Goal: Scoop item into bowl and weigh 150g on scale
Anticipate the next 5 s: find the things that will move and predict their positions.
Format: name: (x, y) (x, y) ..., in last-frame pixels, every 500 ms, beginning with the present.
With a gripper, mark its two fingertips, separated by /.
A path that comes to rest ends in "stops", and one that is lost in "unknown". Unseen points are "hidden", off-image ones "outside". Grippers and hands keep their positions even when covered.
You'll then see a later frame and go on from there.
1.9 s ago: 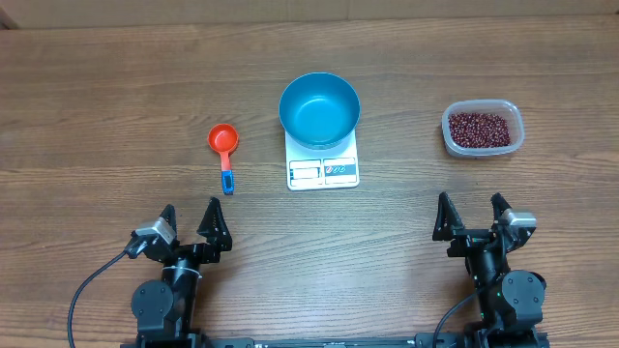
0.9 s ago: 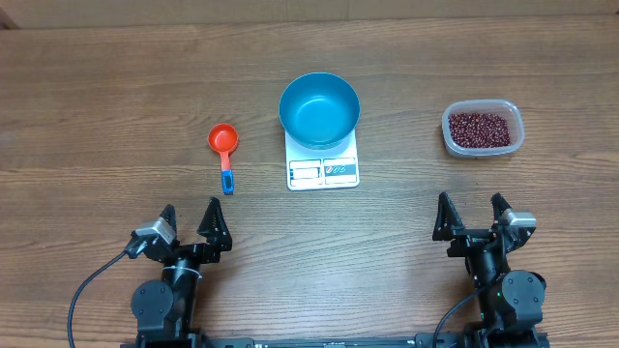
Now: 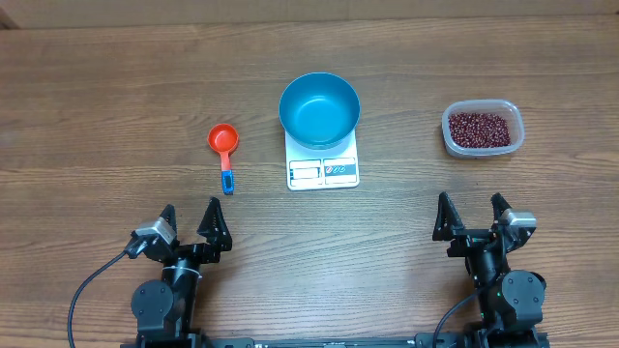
robot's left gripper: (174, 206)/(215, 199) (174, 206)/(215, 199) (174, 206)/(215, 199) (174, 206)/(215, 199) (172, 206)/(213, 199) (183, 207)/(224, 203) (161, 198)/(210, 191) (154, 158)/(205, 146) (179, 158)/(223, 144) (214, 169)/(257, 164) (211, 163)/(249, 157)

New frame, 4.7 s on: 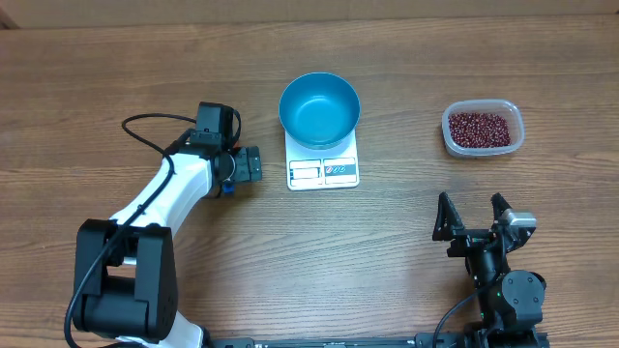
red measuring scoop with blue handle tip: (223, 153) (223, 153) (223, 153) (223, 153) (225, 152) (225, 128) (238, 116) (268, 122) (287, 135) (295, 139) (307, 141)
robot's left gripper: (210, 171)/(253, 166) (215, 165)/(248, 159) (222, 158)/(245, 155) (222, 158)/(234, 155) (226, 157)/(231, 156) (229, 139)/(234, 137) (242, 120)/(247, 118) (274, 131)/(279, 129) (292, 140)/(296, 136) (298, 143)/(302, 138) (317, 148)/(321, 144)
robot's right gripper: (444, 195)/(493, 195) (444, 195)/(493, 195) (444, 195)/(493, 195) (444, 195)/(493, 195) (444, 195)/(493, 195) (444, 195)/(493, 195) (444, 195)/(493, 195) (444, 195)/(493, 195) (442, 193)/(469, 200) (437, 194)/(449, 201) (411, 212)/(429, 203)

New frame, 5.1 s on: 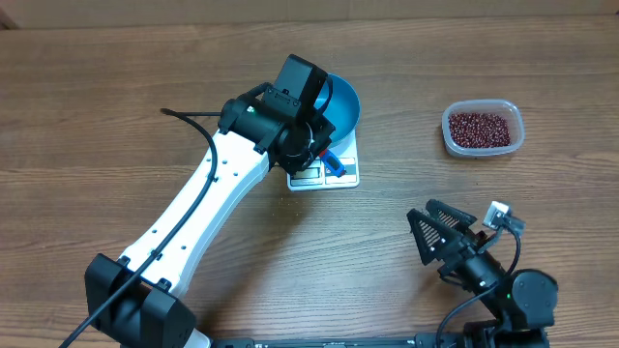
red measuring scoop with blue handle tip: (309, 141) (310, 140) (311, 139) (311, 139) (311, 139) (311, 139) (311, 140) (325, 144) (369, 152) (411, 167) (415, 172)
robot's left gripper: (318, 147)/(322, 143) (319, 146)/(323, 142) (322, 148)/(325, 143) (324, 151)/(328, 146) (325, 151)/(328, 146) (324, 151)/(328, 146) (325, 151)/(328, 146) (307, 158)/(344, 127) (269, 126)/(326, 119) (254, 126)/(311, 123) (295, 141)/(295, 141)
robot's right gripper: (410, 210)/(429, 200) (384, 181)/(405, 177) (333, 177)/(361, 171) (333, 165)/(356, 159) (326, 161)/(342, 157) (327, 154)/(338, 152) (330, 155)/(334, 154) (338, 167)/(338, 167) (382, 166)/(382, 166) (422, 181)/(422, 181) (422, 184)/(422, 184)

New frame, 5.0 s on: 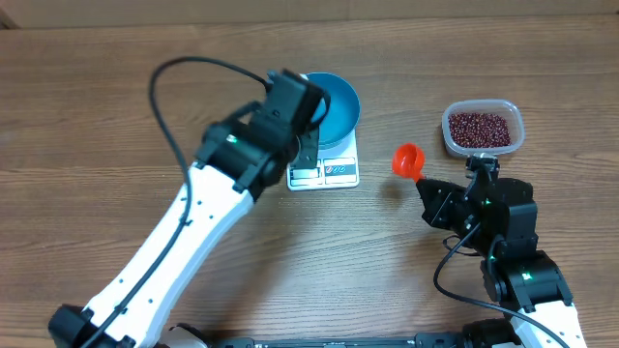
red measuring scoop with blue handle tip: (415, 172) (422, 176) (443, 181) (442, 182) (442, 184) (441, 185) (441, 185) (441, 185) (441, 185) (439, 187) (442, 181)
robot's left gripper: (295, 141)/(295, 141) (325, 170)/(325, 170) (330, 169)/(330, 169) (328, 168)/(329, 168) (332, 164)/(332, 164) (330, 167)/(331, 167) (328, 165)/(328, 165) (328, 173)/(328, 173) (302, 168)/(308, 170) (265, 169)/(313, 192) (272, 161)/(319, 184)
robot's right gripper: (422, 184)/(422, 184) (429, 187)/(429, 187) (448, 190)/(448, 190) (446, 193)/(446, 193) (446, 193)/(446, 193) (446, 194)/(446, 194) (446, 195)/(446, 195) (446, 195)/(446, 195) (446, 195)/(446, 195) (444, 198)/(444, 198) (447, 192)/(447, 192)

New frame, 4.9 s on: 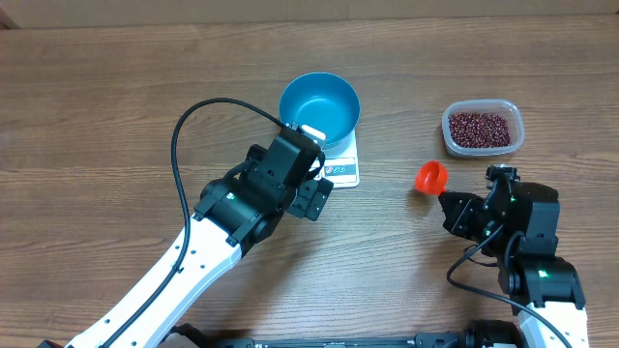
red measuring scoop with blue handle tip: (438, 188) (458, 156) stops
robot's left gripper: (271, 161)/(318, 184) (307, 170)/(312, 172) (330, 170)/(330, 170) stops
robot's right gripper: (444, 196)/(444, 196) (462, 167)/(462, 167) stops

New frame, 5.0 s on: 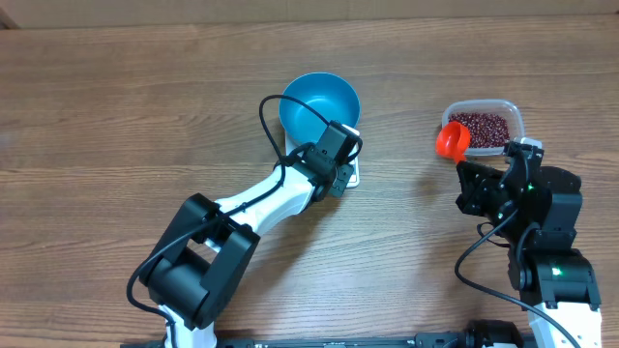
red measuring scoop with blue handle tip: (458, 155) (456, 156) (454, 158) (450, 162) (455, 159) (466, 151) (490, 127) hidden hidden (491, 134) (491, 135)
robot's left gripper: (331, 167)/(331, 167) (328, 171)/(328, 171) (305, 141)/(305, 141) (264, 155)/(307, 181) stops
robot's right gripper: (462, 165)/(462, 165) (462, 167)/(462, 167) (459, 167)/(459, 167) (456, 168)/(456, 168) (460, 169)/(460, 169) (468, 166)/(468, 166) (497, 132)/(497, 132) (508, 123)/(508, 123) (509, 119)/(509, 119) (495, 132)/(495, 132) (482, 135)/(483, 135)

